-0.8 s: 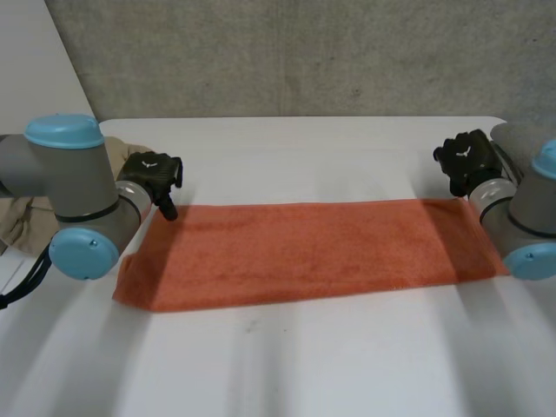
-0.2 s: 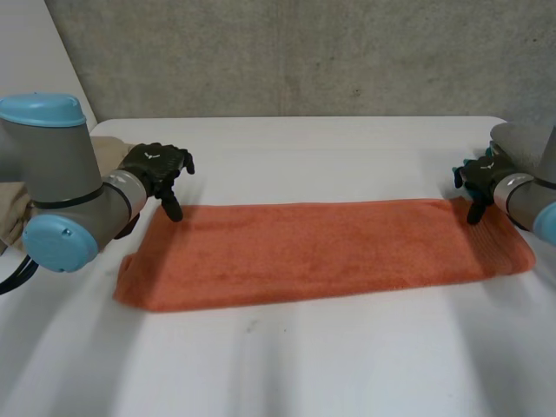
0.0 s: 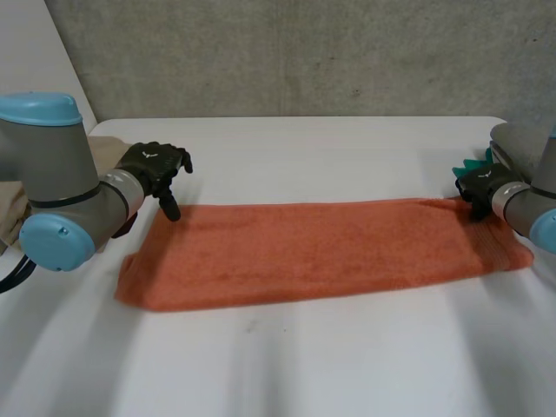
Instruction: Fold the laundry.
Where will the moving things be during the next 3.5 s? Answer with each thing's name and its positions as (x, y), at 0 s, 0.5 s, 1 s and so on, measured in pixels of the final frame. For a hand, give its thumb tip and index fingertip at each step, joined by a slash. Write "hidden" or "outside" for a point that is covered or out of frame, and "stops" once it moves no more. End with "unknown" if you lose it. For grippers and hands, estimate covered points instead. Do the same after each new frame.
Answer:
orange towel: (314, 253) (320, 217) (304, 118) (288, 71) (280, 201) (288, 222) (296, 243) (301, 256)
left robot hand: (175, 218)/(189, 171) (190, 215)/(211, 154) outside outside (144, 250)/(155, 226) (119, 269)/(139, 246) (93, 288)/(124, 265) (78, 299)/(115, 277)
right robot hand: (474, 218)/(465, 199) (436, 93)/(427, 70) outside outside (437, 228)/(431, 211) (464, 252)/(450, 233) (491, 277)/(469, 255) (507, 291)/(480, 268)

